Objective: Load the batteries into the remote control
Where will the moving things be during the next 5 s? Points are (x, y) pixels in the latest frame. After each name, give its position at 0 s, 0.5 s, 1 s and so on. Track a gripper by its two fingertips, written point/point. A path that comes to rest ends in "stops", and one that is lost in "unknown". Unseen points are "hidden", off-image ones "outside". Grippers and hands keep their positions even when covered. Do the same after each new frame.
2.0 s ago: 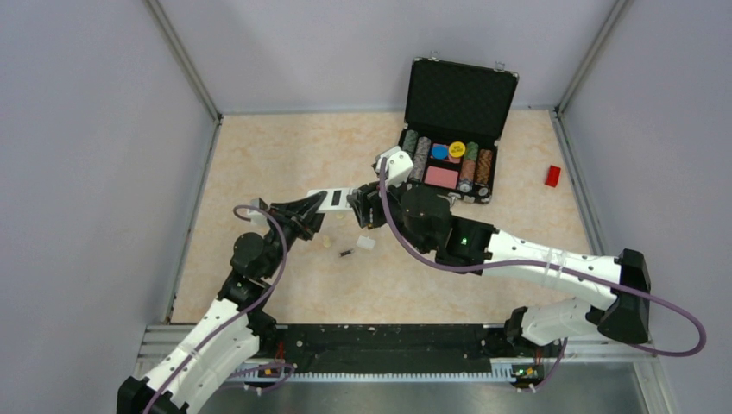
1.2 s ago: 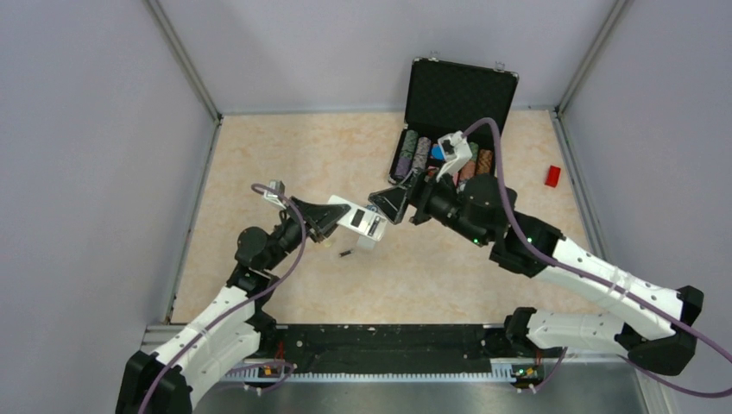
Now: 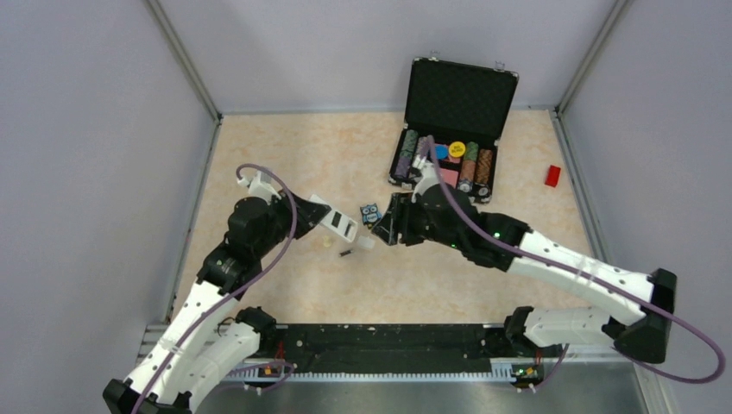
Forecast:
white remote control: (334, 218) (262, 226) (229, 229) (229, 228) (238, 224) (281, 213) (336, 199) (352, 198) (351, 199) (352, 200) (357, 206)
small black battery: (345, 253) (345, 253) hidden hidden hidden hidden (374, 230) (376, 218) (372, 214) (370, 216) (372, 222)
small black battery: (349, 229) (281, 230) (250, 229) (249, 227) (258, 226) (300, 218) (353, 208) (368, 209) (368, 210) (367, 212) (370, 219)
robot's left gripper: (324, 210)/(328, 207) (251, 222)/(256, 217) (218, 227)/(222, 221) (216, 227)/(219, 220) (226, 223)/(230, 217) (280, 204)/(284, 201) (332, 188)/(335, 188) (343, 186)/(346, 186) (343, 187)/(345, 187) (343, 190)/(345, 190) (350, 199)/(353, 197)
robot's right gripper: (373, 228)/(390, 225) (339, 257)/(351, 242) (338, 262)/(343, 249) (346, 256)/(350, 246) (353, 254)/(353, 254) (378, 247)/(378, 246) (378, 232)/(378, 232) (378, 220)/(378, 220) (371, 218)/(372, 219) (369, 220)/(369, 221) (373, 227)/(374, 229)

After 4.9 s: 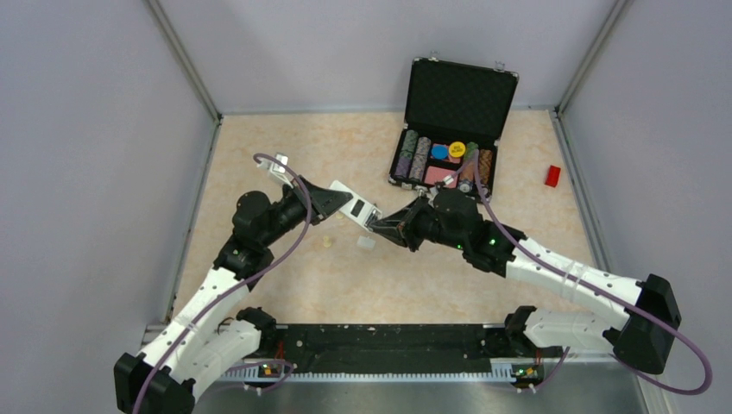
white remote control: (356, 205) (360, 211) (360, 212) (363, 209) (367, 213) (370, 217) (371, 223) (371, 222) (375, 222) stops
small black battery: (372, 221) (374, 226) (374, 226) (375, 226) (378, 232) (379, 237) (379, 244) (379, 244) (383, 244) stops
small black battery: (369, 217) (372, 224) (372, 224) (373, 224) (377, 229) (378, 234) (377, 241) (377, 240) (382, 240) stops
robot's left gripper: (348, 196)/(351, 194) (355, 202)/(357, 200) (355, 201)/(357, 198) (355, 200)/(358, 198) (363, 203)/(365, 202) (367, 206)/(370, 205) (369, 212)/(372, 211) (372, 211)/(374, 211) (375, 210)/(377, 209) (376, 215)/(378, 212) (378, 217)/(380, 214)
robot's right gripper: (372, 225)/(372, 226) (375, 223)/(376, 227) (376, 224)/(376, 226) (375, 228)/(375, 229) (377, 238)/(377, 240) (377, 244)/(377, 245) (378, 247)/(378, 250) (377, 245)/(378, 251) (384, 243)/(387, 258) (387, 233)/(405, 246) (379, 250)/(401, 240)

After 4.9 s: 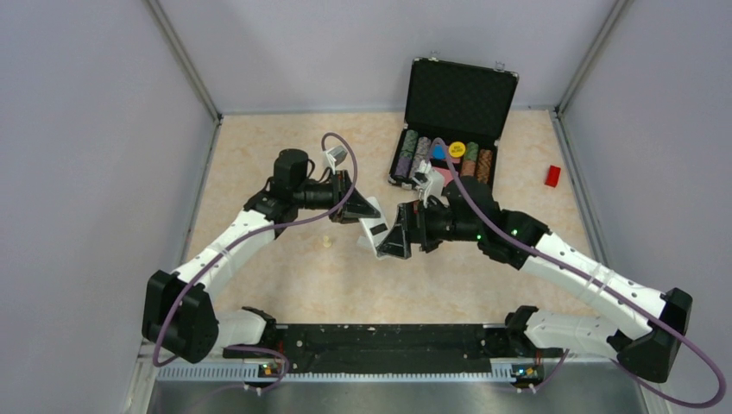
robot's right gripper: (379, 248)/(401, 238) (378, 257)/(397, 245) (375, 254)/(393, 244) (377, 255)/(390, 249) (377, 253)/(387, 250) (375, 252)/(380, 249) (380, 248)/(386, 246) (382, 248)/(391, 247) (385, 246)/(394, 248) (383, 237)/(392, 242) (383, 225)/(393, 232)

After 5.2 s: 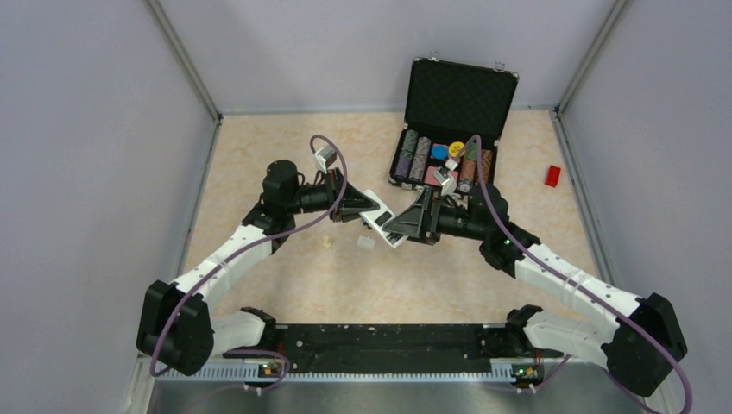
white remote control: (383, 218) (382, 218) (382, 220) (382, 220) (378, 220) (376, 221) (333, 217) (270, 223) (260, 226) (260, 226) (276, 223)
small black battery: (395, 238) (393, 238) (393, 239) (393, 239) (391, 241) (390, 241) (351, 231) (291, 227) (281, 230) (281, 230) (298, 225)
small black battery: (392, 234) (391, 235) (391, 237) (391, 237) (389, 238) (388, 238) (348, 229) (288, 225) (278, 229) (278, 229) (295, 224)
robot's left gripper: (378, 209)/(379, 205) (378, 209)/(379, 205) (378, 210)/(379, 206) (378, 210)/(379, 206) (373, 209)/(373, 207) (371, 209)/(372, 207) (331, 209)/(336, 206) (259, 221)/(264, 216) (250, 224)/(255, 220) (249, 225)/(254, 220) (270, 219)/(274, 214)
robot's right gripper: (384, 226)/(395, 232) (389, 233)/(394, 234) (390, 237)/(391, 237) (388, 236)/(394, 238) (394, 230)/(399, 231) (396, 223)/(403, 223) (398, 232)/(413, 232) (358, 249)/(368, 242) (359, 252)/(364, 247) (361, 248)/(361, 248) (362, 210)/(362, 210)

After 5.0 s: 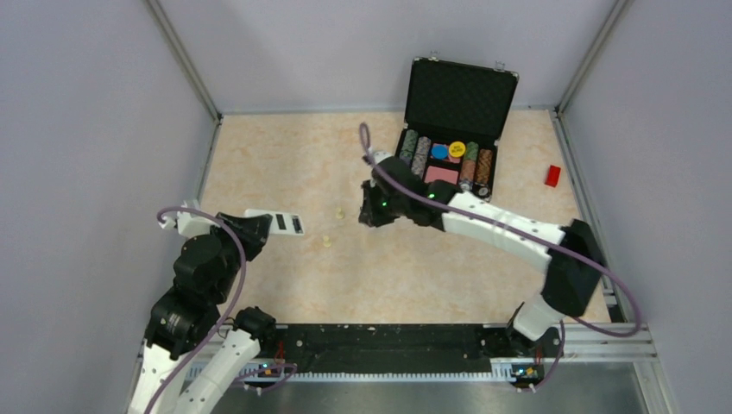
white remote control: (276, 223) (312, 208) (331, 200) (330, 201) (332, 204) (333, 204) (333, 204) (333, 205) (334, 207) (335, 210) (337, 214)
small black battery: (299, 225) (337, 212) (357, 204) (356, 204) (358, 206) (358, 206) (358, 207) (358, 207) hidden hidden hidden
small black battery: (295, 224) (334, 212) (354, 204) (353, 204) (354, 205) (353, 205) (354, 205) (355, 206) hidden hidden hidden
white battery cover: hidden hidden (349, 193) (352, 194) (354, 191) (352, 189) (352, 192) (353, 195) (359, 200) (361, 208) (361, 213)
robot's left gripper: (265, 220)/(268, 216) (316, 203)/(318, 199) (324, 198)/(323, 194) (323, 196)/(322, 192) (324, 200)/(322, 196) (325, 200)/(323, 196) (325, 200)/(323, 196) (325, 202)/(323, 197) (326, 203)/(324, 199) (326, 206)/(325, 202) (328, 210)/(328, 205)
robot's right gripper: (360, 219)/(360, 219) (357, 190)/(357, 190) (348, 189)/(348, 189) (351, 191)/(351, 191) (355, 189)/(355, 189) (353, 186)/(353, 186) (353, 190)/(353, 190) (353, 192)/(354, 193) (360, 195)/(361, 198) (364, 196)/(368, 202) (359, 204)/(369, 210)

